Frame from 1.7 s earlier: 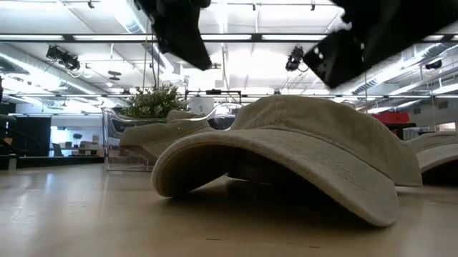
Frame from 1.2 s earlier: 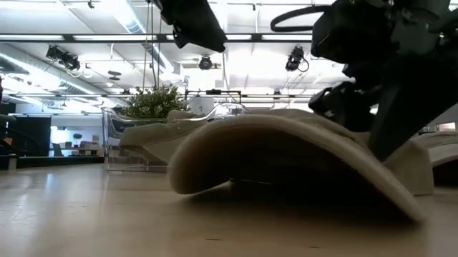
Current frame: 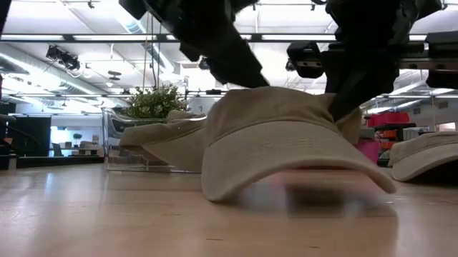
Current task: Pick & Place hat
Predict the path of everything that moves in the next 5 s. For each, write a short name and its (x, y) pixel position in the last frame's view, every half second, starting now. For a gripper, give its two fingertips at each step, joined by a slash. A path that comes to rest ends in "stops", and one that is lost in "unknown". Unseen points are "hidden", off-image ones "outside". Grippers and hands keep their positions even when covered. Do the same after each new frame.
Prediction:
tan visor hat: (290, 139) (285, 123) (280, 107) (240, 106) (190, 108) (177, 128) (180, 138) stops
tan visor hat: (438, 158) (438, 158) (438, 158) (438, 158) (438, 158) (438, 158) (438, 158) (438, 158) (438, 158) (438, 161) (429, 162)
robot's left gripper: (264, 88)/(254, 72) (251, 128)/(247, 122) (256, 97)/(256, 96) (183, 14)/(183, 14) (192, 78)/(192, 78) (185, 124)/(186, 124) (182, 127)/(188, 126) (178, 59)/(184, 56) (155, 50)/(159, 49) (187, 82)/(190, 75) (191, 79)/(193, 72)
robot's right gripper: (328, 119)/(328, 119) (309, 112)/(307, 111) (311, 109)/(294, 104) (307, 113)/(291, 111) (298, 102)/(283, 102) (299, 104)/(283, 102) (299, 104)/(284, 103) (310, 82)/(295, 86) (432, 103)/(415, 106) (457, 141)/(450, 142) (425, 144)/(420, 149)

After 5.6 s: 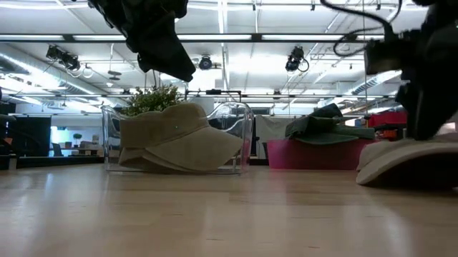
tan visor hat: (417, 163) (415, 164) (410, 162) (406, 161) (406, 162) (404, 163) (394, 150) (369, 117) (336, 113) (330, 115) (324, 113)
robot's left gripper: (191, 79)/(193, 72) (191, 79)/(193, 72) (192, 77)/(196, 68) (188, 73)/(191, 62) (186, 71)/(189, 59) (186, 71)/(189, 59) (187, 70)/(189, 60) (209, 31)/(207, 12) (237, 17)/outside (269, 56)/(271, 38) (265, 78)/(268, 63)
robot's right gripper: (417, 136)/(408, 142) (416, 166)/(412, 170) (389, 127)/(389, 127) (373, 108)/(368, 115) (360, 133)/(365, 147) (354, 140)/(361, 155) (359, 163)/(359, 170) (340, 64)/(339, 64) (300, 72)/(299, 72) (294, 75)/(293, 75) (291, 70)/(290, 70)

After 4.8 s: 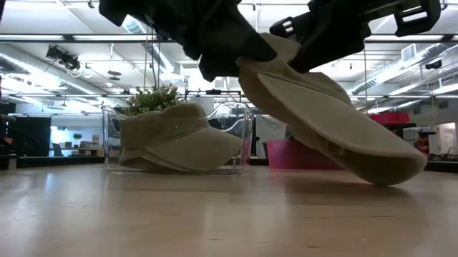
tan visor hat: (327, 113) (318, 114) (302, 83) (274, 48) (221, 82) (196, 107) (191, 110) (189, 106) stops
robot's left gripper: (268, 73)/(271, 56) (258, 88)/(260, 79) (258, 82)/(258, 81) (225, 28)/(225, 28) (178, 54)/(178, 54) (162, 111)/(165, 110) (136, 53)/(141, 44) (119, 3)/outside (110, 45)/(111, 42) (113, 42)/(113, 38) (115, 45)/(115, 41)
robot's right gripper: (292, 70)/(291, 71) (290, 70)/(288, 71) (285, 75)/(280, 76) outside/(336, 7) (381, 16)/(363, 30) (383, 54)/(365, 63) (381, 47)/(363, 57) outside outside/(351, 5) (376, 3)/(367, 10) (379, 2)/(371, 9)

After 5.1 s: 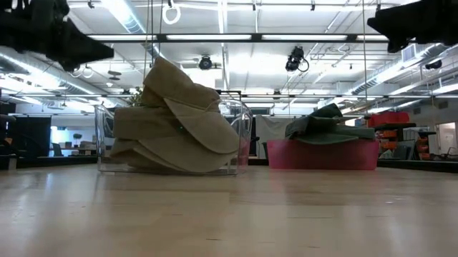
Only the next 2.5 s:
robot's left gripper: (115, 52)/(114, 49) (121, 63)/(119, 60) stops
robot's right gripper: (376, 14)/(368, 20) (368, 41)/(361, 47) (368, 54)/(361, 59) stops

